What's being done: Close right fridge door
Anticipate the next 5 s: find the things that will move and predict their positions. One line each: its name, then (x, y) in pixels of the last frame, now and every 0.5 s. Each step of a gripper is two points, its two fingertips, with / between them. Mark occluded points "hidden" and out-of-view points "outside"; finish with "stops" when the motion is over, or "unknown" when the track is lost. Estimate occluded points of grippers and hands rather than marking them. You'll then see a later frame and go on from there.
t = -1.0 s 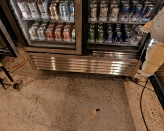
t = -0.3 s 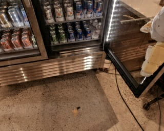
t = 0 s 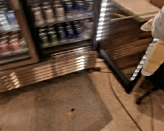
steel-framed glass fridge door: (129, 40) (119, 38) (90, 37) (91, 41) (85, 43) (78, 43) stops
robot gripper with yellow fingers: (141, 28)/(144, 74) (140, 30)/(144, 75) (140, 30)/(143, 75) (142, 30)/(143, 75) (142, 30)/(144, 75) (140, 32)/(143, 74) (139, 35)/(141, 72) (136, 40)/(138, 55) (133, 34)/(135, 41) (131, 23)/(132, 28) (129, 24)/(129, 28)

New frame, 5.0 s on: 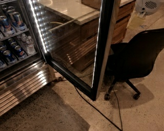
steel-framed glass fridge door: (78, 43) (78, 43) (78, 43) (86, 44) (110, 46) (109, 44) (117, 42) (126, 41) (126, 42) (126, 42) (127, 43)
robot gripper with yellow fingers: (129, 24)/(129, 28) (126, 34)/(127, 39) (124, 34)/(125, 38) (121, 33)/(122, 37) stops

